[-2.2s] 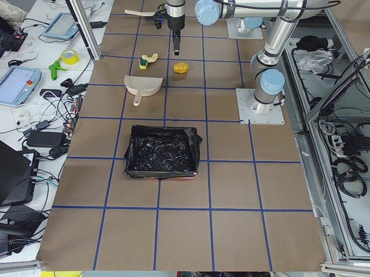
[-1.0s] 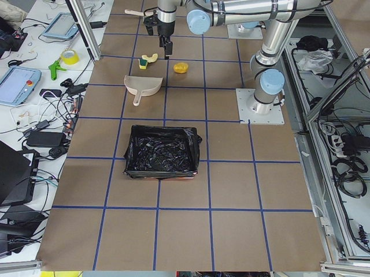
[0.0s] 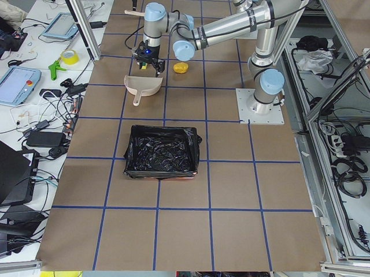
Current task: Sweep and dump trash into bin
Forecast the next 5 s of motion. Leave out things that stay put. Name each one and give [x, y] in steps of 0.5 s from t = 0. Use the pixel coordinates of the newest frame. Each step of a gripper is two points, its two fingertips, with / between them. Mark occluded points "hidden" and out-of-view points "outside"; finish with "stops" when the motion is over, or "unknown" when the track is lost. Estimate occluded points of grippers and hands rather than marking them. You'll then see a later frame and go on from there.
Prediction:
beige dustpan: [143, 87] [143, 87] [143, 87] [143, 87] [143, 87] [143, 87] [143, 87] [143, 84] [143, 80] stops
beige hand brush: [147, 14] [147, 14] [147, 14] [147, 14] [147, 14] [147, 14] [147, 13] [146, 13] [145, 12] [143, 16] [139, 30]
robot's left gripper: [159, 75]/[144, 68] [145, 86]/[130, 80] [145, 94]/[130, 89] [142, 98]/[127, 94] [141, 100]/[126, 96] [137, 101]/[129, 98] [135, 99]/[129, 97] [134, 94]/[129, 93] [137, 90]/[131, 88] [140, 91]/[135, 90] [141, 91]/[135, 91]
robot's right gripper: [134, 9]/[134, 1] [132, 14]/[131, 6] [131, 16]/[130, 9] [131, 16]/[129, 9] [131, 17]/[130, 11] [132, 16]/[130, 11] [132, 16]/[131, 12] [131, 14]/[131, 12] [128, 10]/[128, 8] [124, 15]/[125, 13] [122, 24]/[123, 22]

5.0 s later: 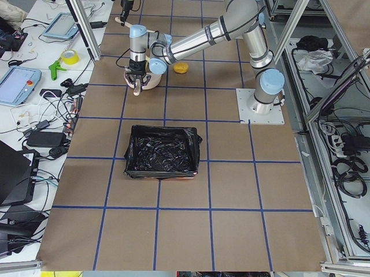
beige dustpan: [143, 79] [143, 79] [143, 80] [143, 80] [143, 80] [143, 80] [143, 80] [143, 78] [144, 77] [148, 77] [158, 78]
beige hand brush: [139, 31] [140, 37] [141, 43] [141, 49] [140, 54] [139, 61] [141, 69] [145, 60] [149, 47] [155, 41] [162, 45]
robot's left gripper: [141, 91]/[135, 91] [141, 92]/[136, 92] [141, 92]/[136, 92] [141, 92]/[136, 92] [141, 92]/[136, 92] [141, 92]/[136, 92] [141, 92]/[136, 91] [141, 92]/[136, 91] [141, 91]/[136, 90] [142, 91]/[137, 90] [154, 95]/[149, 94]
robot's right gripper: [122, 24]/[123, 23] [121, 32]/[122, 30] [126, 41]/[127, 39] [125, 46]/[126, 44] [122, 52]/[123, 50] [120, 57]/[122, 56] [122, 62]/[124, 61] [125, 58]/[127, 57] [131, 44]/[133, 42] [145, 37]/[146, 35] [156, 38]/[157, 36]

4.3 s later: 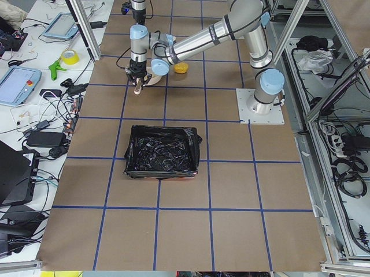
beige dustpan: [144, 76] [154, 77] [165, 79] [173, 80] [174, 83] [174, 85] [174, 85] [174, 85] [173, 84] [173, 83] [171, 82]
beige hand brush: [152, 39] [159, 44] [167, 48] [173, 52] [173, 56] [172, 60] [169, 64] [165, 69] [167, 65] [168, 61] [168, 54]
robot's left gripper: [142, 89]/[136, 89] [149, 95]/[143, 94] [163, 94]/[157, 93] [174, 94]/[168, 94] [176, 98]/[170, 97] [176, 99]/[170, 98] [176, 99]/[170, 98] [176, 98]/[170, 98] [175, 98]/[170, 98] [175, 98]/[170, 97] [174, 96]/[168, 95]
robot's right gripper: [140, 38]/[141, 36] [153, 37]/[154, 35] [158, 43]/[159, 41] [157, 49]/[159, 47] [157, 53]/[158, 50] [157, 55]/[158, 53] [152, 59]/[154, 58] [148, 63]/[150, 62] [150, 65]/[152, 63] [153, 62]/[155, 60] [152, 53]/[153, 51]

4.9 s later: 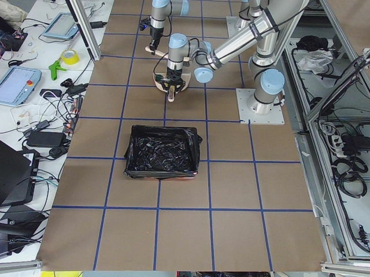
beige dustpan: [172, 83] [166, 78] [159, 74] [154, 79] [153, 96] [161, 122] [168, 146] [164, 156] [159, 166] [154, 163] [147, 157]
beige hand brush: [169, 58] [164, 41] [159, 25] [155, 14] [153, 10] [152, 10] stops
yellow-green sponge: [160, 79] [153, 74] [146, 69] [140, 73] [137, 84] hidden hidden hidden hidden hidden [163, 139]
curved pale bread piece: hidden hidden hidden hidden hidden hidden [169, 149] [164, 157] [159, 164] [162, 159] [167, 150]
orange-yellow potato-shaped lump: hidden hidden hidden hidden hidden hidden [168, 140] [166, 146] [165, 151] [170, 148] [177, 143]
robot's left gripper: [174, 97]/[169, 96] [174, 94]/[168, 94] [165, 90]/[159, 90] [152, 95]/[145, 94] [151, 119]/[144, 117] [159, 146]/[152, 144] [157, 169]/[149, 166] [147, 180]/[140, 176] [138, 176]/[131, 170] [126, 162]/[121, 156] [121, 154]/[116, 148]
robot's right gripper: [153, 57]/[155, 54] [148, 40]/[149, 38] [142, 24]/[143, 22] [138, 12]/[138, 10] [137, 8]/[137, 6] [136, 8]/[136, 6] [134, 9]/[135, 7] [134, 10]/[135, 8] stops

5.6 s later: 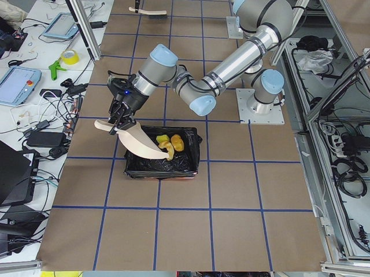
beige dustpan: [136, 141] [140, 118] [143, 94] [144, 82] [142, 83] [141, 84] [141, 82] [143, 82] stops
robot's left gripper: [112, 134]/[108, 128] [115, 106]/[110, 101] [124, 91]/[119, 88] [137, 94]/[130, 93] [140, 97]/[134, 97] [142, 99]/[136, 98] [142, 97]/[136, 97] [142, 98]/[137, 97] [143, 98]/[137, 98] [145, 96]/[135, 95] [144, 85]/[130, 79]
robot's right gripper: [135, 12]/[136, 7] [136, 11]/[136, 6] [135, 10]/[136, 5] [136, 6]/[137, 1] outside outside outside outside outside outside outside

